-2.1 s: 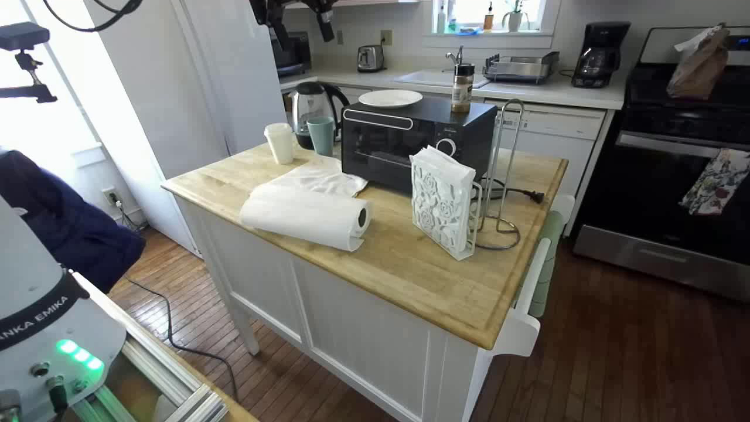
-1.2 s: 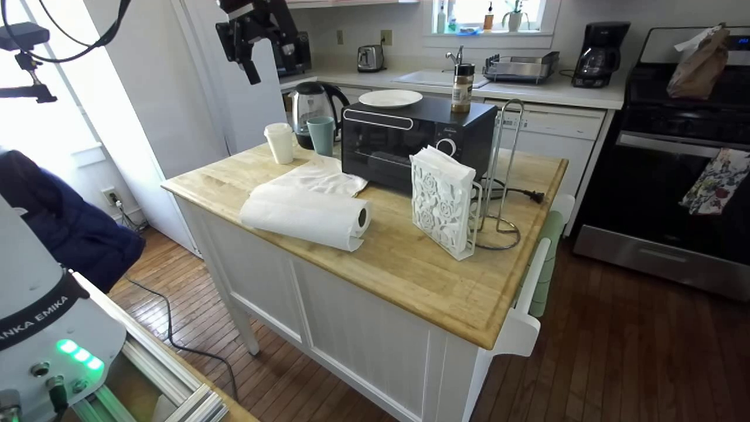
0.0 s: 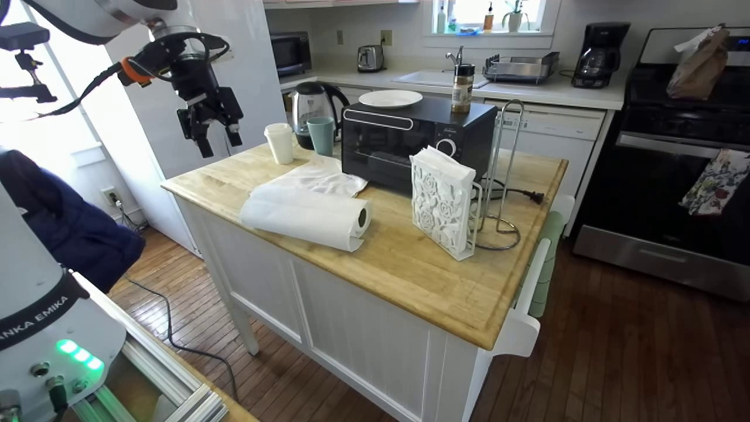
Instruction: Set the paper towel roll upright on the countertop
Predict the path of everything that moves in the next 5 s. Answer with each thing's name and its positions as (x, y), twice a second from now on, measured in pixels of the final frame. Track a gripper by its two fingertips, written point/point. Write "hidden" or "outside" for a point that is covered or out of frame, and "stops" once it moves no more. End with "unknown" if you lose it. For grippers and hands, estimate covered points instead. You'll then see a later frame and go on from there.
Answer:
gripper: (236, 146)/(210, 156) (236, 169)/(212, 182) (248, 180)/(227, 196) (260, 178)/(242, 195) (265, 175)/(247, 193) (270, 180)/(256, 195) (271, 178)/(255, 199) (270, 190)/(261, 202) (270, 184)/(253, 205) (273, 187)/(256, 209) (278, 185)/(261, 208)

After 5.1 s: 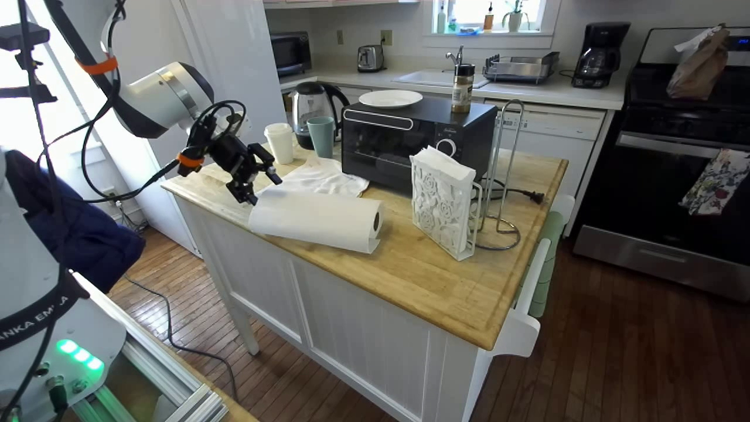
white paper towel roll: (316, 219) (325, 219) (327, 219) (327, 219) (327, 219) (331, 220) (336, 222) stops
gripper: (278, 185)/(262, 208) (278, 194)/(268, 209) (278, 192)/(264, 213) (284, 186)/(268, 211) (289, 185)/(273, 211) (293, 185)/(277, 212) (295, 186)/(278, 215) (296, 189)/(276, 218) (299, 189)/(278, 218) (298, 201)/(287, 215) (289, 209)/(287, 211)

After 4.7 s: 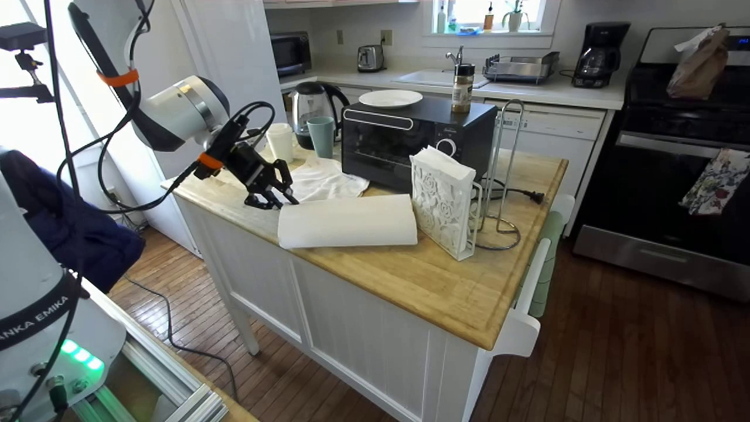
white paper towel roll: (348, 222) (338, 224) (327, 222) (321, 219) (320, 217) (320, 213) (311, 203) (297, 194) (288, 188) (280, 182) (273, 176)
gripper: (296, 205)/(288, 214) (285, 208)/(284, 209) (277, 196)/(276, 197) (272, 182)/(270, 183) (274, 173)/(272, 173) (278, 166)/(276, 166) (278, 145)/(277, 145) (269, 132)/(268, 131) (260, 124)/(259, 123) (259, 116)/(258, 114) (265, 112)/(263, 110)

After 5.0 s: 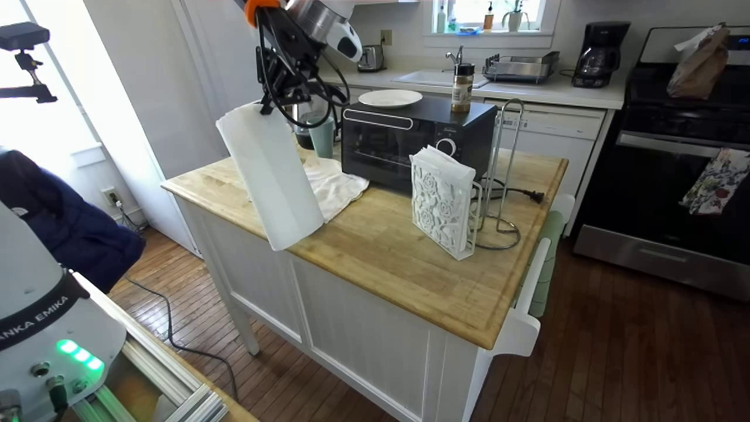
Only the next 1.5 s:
gripper: (265, 112)/(263, 110) (271, 110)/(270, 108) (279, 116)/(268, 102) (297, 106)/(271, 75)

